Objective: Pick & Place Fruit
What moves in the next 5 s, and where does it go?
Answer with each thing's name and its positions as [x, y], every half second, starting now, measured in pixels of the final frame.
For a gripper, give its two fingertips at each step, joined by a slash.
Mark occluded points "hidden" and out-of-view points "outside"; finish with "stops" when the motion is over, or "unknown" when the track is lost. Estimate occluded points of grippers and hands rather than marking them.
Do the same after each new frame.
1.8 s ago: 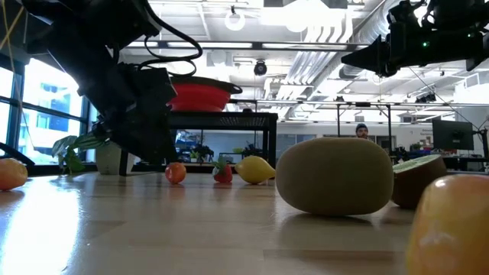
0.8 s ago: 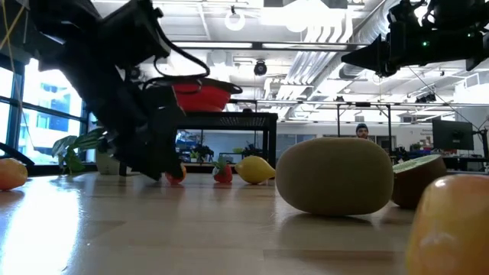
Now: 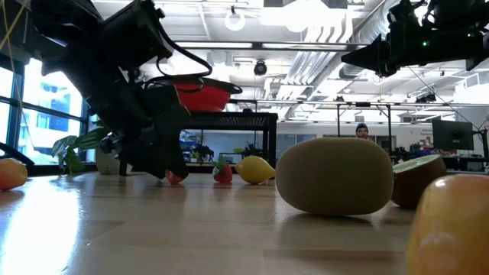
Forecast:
small red-orange fruit: [176, 173] [175, 173] [174, 173] [174, 172] [177, 159] [185, 103] [184, 44] [186, 41] [186, 27] [194, 61] hidden
robot's left gripper: [166, 176]/[187, 175] [168, 176]/[184, 175] [170, 176]/[183, 175] [171, 177]/[181, 176] [175, 167]/[185, 165] [189, 105]/[197, 97] [187, 51]/[193, 40] [188, 48]/[195, 39] [186, 35]/[193, 29] [194, 69]/[201, 65] [195, 87]/[203, 83]

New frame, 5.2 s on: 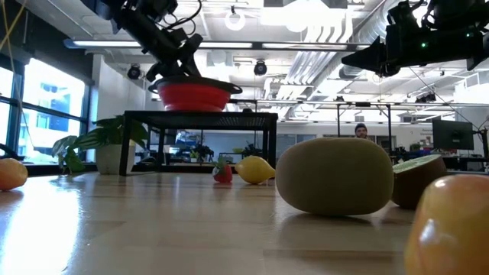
robot's left gripper: [195, 88]/[202, 84] [196, 101]/[204, 98] [198, 103]/[206, 100] [202, 100]/[210, 97] [201, 101]/[211, 96] [200, 83]/[211, 76] [202, 54]/[212, 44] [203, 29]/[210, 15] [204, 15]/outside [164, 26]/outside [62, 77]/[58, 58]

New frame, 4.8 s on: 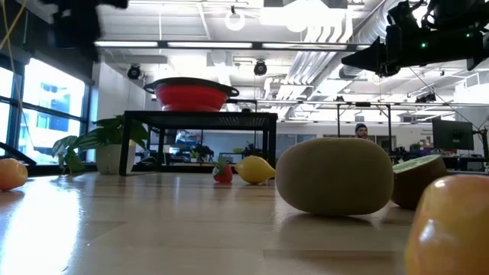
robot's left gripper: [102, 59]/[104, 34] [35, 94]/[20, 80] outside outside outside outside outside outside outside outside outside

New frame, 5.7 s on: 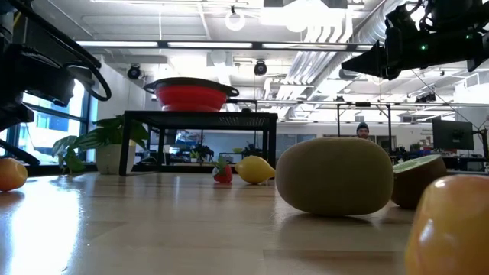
orange-yellow cherry: [9, 174] [23, 166] [65, 142] [117, 109] [162, 77] [207, 46] [215, 24] [203, 49] [200, 72] hidden hidden
robot's left gripper: outside outside [32, 136]/[32, 136] [107, 118]/[107, 118] [173, 99]/[173, 99] [205, 60]/[205, 60] [209, 30]/[209, 30] [196, 59]/[196, 59] [195, 83]/[195, 83] [198, 87]/[198, 87] [198, 87]/[198, 87]

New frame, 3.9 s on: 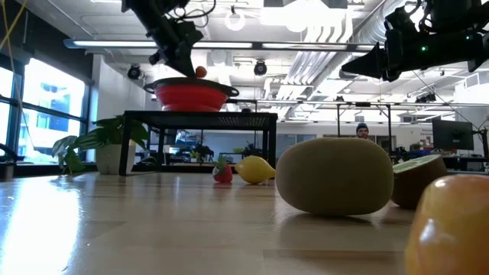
robot's left gripper: [194, 81]/[194, 81] [197, 87]/[197, 87] [198, 87]/[198, 87] [198, 87]/[200, 86] [200, 79]/[203, 78] [202, 74]/[202, 74] [201, 57]/[201, 57] [210, 77]/[210, 77] [206, 83]/[209, 79] [200, 100]/[208, 96] [204, 140]/[209, 144]

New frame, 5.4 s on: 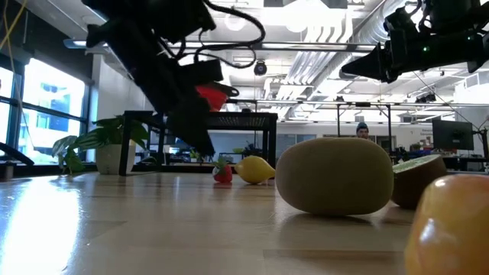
red strawberry: [222, 173] [222, 173] [222, 173] [222, 173] [222, 172] [221, 172] [220, 171] [220, 171] [222, 170] [232, 149] [227, 85]
robot's left gripper: [207, 146]/[213, 152] [211, 146]/[217, 152] [213, 157]/[219, 165] [214, 159]/[219, 166] [215, 159]/[219, 166] [216, 161]/[217, 163] [217, 162]/[217, 163] [216, 162]/[217, 163] [217, 162]/[217, 162] [227, 142]/[227, 142] [221, 76]/[222, 76]

